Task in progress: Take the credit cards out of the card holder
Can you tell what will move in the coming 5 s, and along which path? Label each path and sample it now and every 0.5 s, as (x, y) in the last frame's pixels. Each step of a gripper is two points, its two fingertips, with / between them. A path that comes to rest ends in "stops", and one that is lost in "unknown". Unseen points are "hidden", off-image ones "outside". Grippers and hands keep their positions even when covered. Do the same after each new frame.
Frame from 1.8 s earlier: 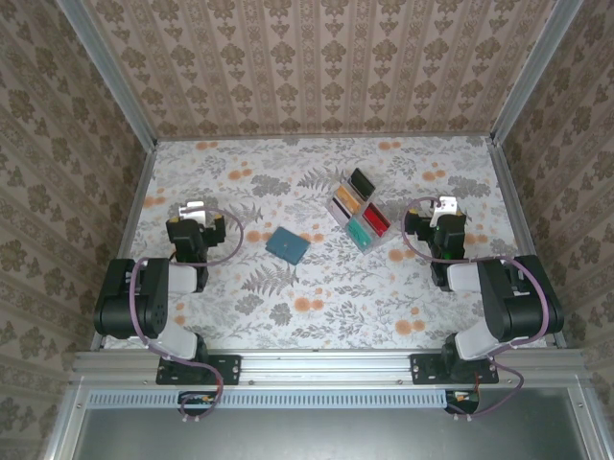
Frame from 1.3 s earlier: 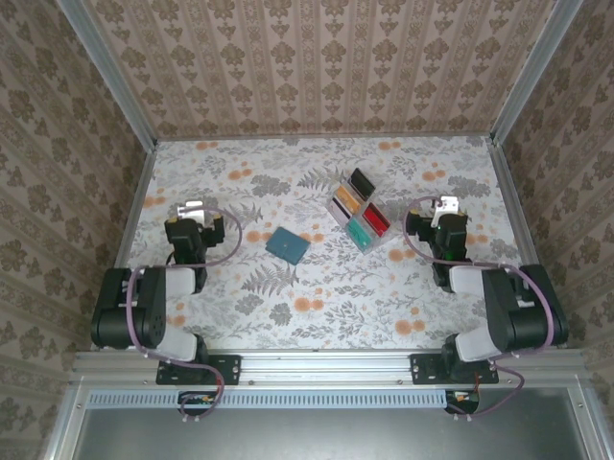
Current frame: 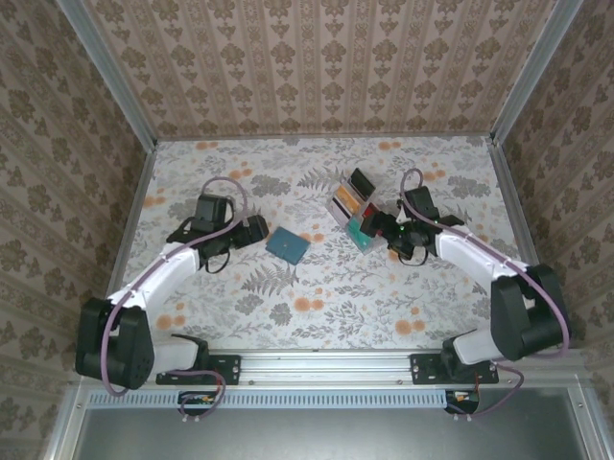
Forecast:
teal card holder wallet: (288, 245) (288, 245) (288, 245) (288, 245) (304, 250) (314, 252) (314, 252) (319, 256) (324, 258) stops
robot's left gripper: (232, 239)/(261, 229) (241, 246)/(270, 236) (254, 244)/(277, 235) (269, 235)/(288, 228) (283, 251)/(302, 245) (286, 254)/(305, 248) (294, 237)/(311, 233) (302, 254)/(315, 251) (310, 262)/(320, 260) stops
robot's right gripper: (364, 230)/(388, 246) (363, 212)/(388, 222) (370, 217)/(400, 226) (359, 221)/(389, 228) (350, 225)/(377, 234) (338, 234)/(365, 244) (332, 242)/(356, 250) (333, 246)/(355, 254) (334, 254)/(344, 257) stops

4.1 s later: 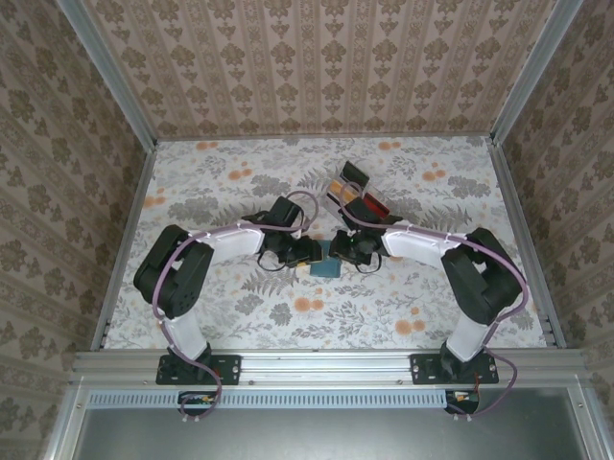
teal card holder wallet: (325, 259) (326, 258) (326, 257) (326, 256) (326, 256) (324, 256) (321, 256) (320, 257) (317, 258) (312, 259) (306, 259)
robot's left gripper: (309, 262)/(319, 260) (312, 262)/(320, 259) (314, 261)/(317, 260) (315, 258)/(315, 258) (315, 258)/(315, 257) (314, 258)/(315, 258) (310, 258)/(310, 258) (310, 258)/(310, 258) (287, 255)/(308, 245) (256, 252)/(283, 240) (251, 258)/(278, 245)
robot's right gripper: (333, 254)/(342, 257) (333, 257)/(340, 260) (333, 257)/(342, 259) (330, 247)/(346, 252) (322, 252)/(338, 255) (326, 257)/(340, 260) (343, 258)/(353, 258) (339, 255)/(346, 255) (339, 251)/(340, 251) (308, 244)/(309, 244) (321, 247)/(322, 247)

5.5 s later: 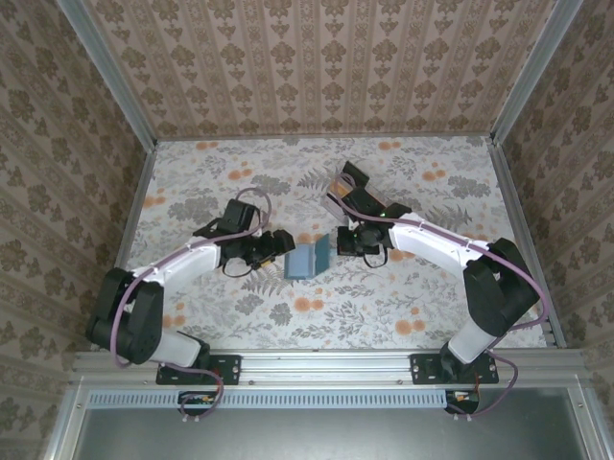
robot's left gripper: (274, 258)/(292, 248) (289, 253)/(305, 246) (292, 259)/(308, 253) (295, 260)/(311, 254) (302, 261)/(318, 256) (301, 261)/(317, 256) (292, 254)/(305, 249) (273, 262)/(286, 255) (284, 259)/(294, 254) (294, 262)/(303, 257) (295, 264)/(305, 259)
robot's right gripper: (344, 250)/(345, 250) (351, 255)/(351, 255) (352, 259)/(353, 259) (351, 259)/(352, 259) (349, 261)/(350, 261) (346, 253)/(356, 253) (331, 237)/(345, 237) (301, 260)/(312, 259) (311, 261)/(325, 261) (317, 264)/(327, 264) (318, 264)/(328, 264)

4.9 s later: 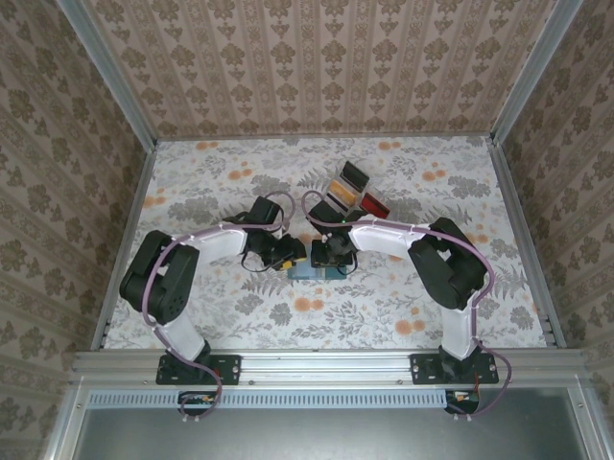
robot's left gripper: (295, 264)/(304, 259) (300, 264)/(309, 260) (304, 263)/(306, 262) (302, 263)/(304, 262) (314, 259)/(324, 254) (327, 258)/(340, 252) (315, 253)/(327, 248) (291, 259)/(305, 252) (295, 265)/(309, 259) (299, 266)/(311, 261) (303, 264)/(313, 261)
robot's right gripper: (318, 264)/(328, 264) (319, 264)/(328, 264) (321, 263)/(329, 264) (330, 257)/(338, 259) (334, 264)/(343, 266) (350, 252)/(359, 254) (335, 256)/(342, 257) (323, 261)/(331, 263) (325, 266)/(333, 268) stops

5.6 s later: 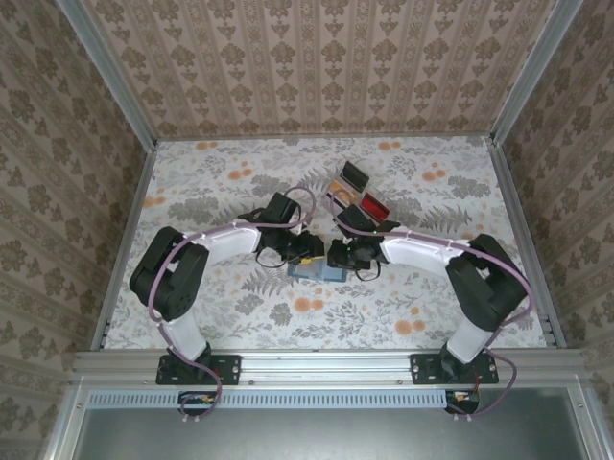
robot's left gripper: (316, 259)/(324, 256) (327, 259)/(337, 255) (298, 250)/(310, 244) (275, 260)/(289, 250) (288, 267)/(299, 260) (296, 268)/(305, 263) (302, 266)/(306, 264) (310, 262)/(315, 260) (329, 261)/(342, 255) (298, 249)/(310, 242) (294, 258)/(301, 254)
robot's right gripper: (332, 262)/(340, 263) (352, 251)/(361, 253) (321, 253)/(335, 255) (311, 260)/(328, 261) (317, 261)/(329, 261) (319, 261)/(328, 262) (319, 260)/(328, 261) (328, 247)/(344, 250) (351, 243)/(369, 248) (323, 245)/(335, 249) (315, 251)/(322, 254)

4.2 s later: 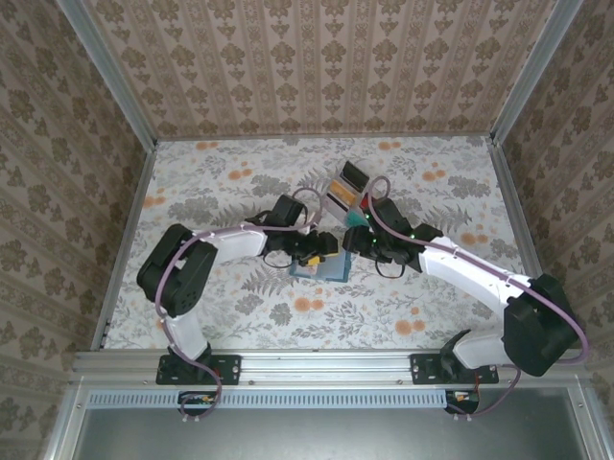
robot's left gripper: (324, 259)/(338, 253) (293, 252)/(303, 246) (296, 260)/(303, 256) stops
robot's right gripper: (348, 242)/(364, 247) (315, 246)/(324, 249) (315, 251)/(322, 254) (316, 255)/(322, 257) (316, 256)/(319, 258) (318, 257)/(318, 257) (325, 257)/(325, 257) (317, 259)/(322, 261) (317, 261)/(322, 263) (318, 261)/(319, 262) (324, 260)/(325, 260)

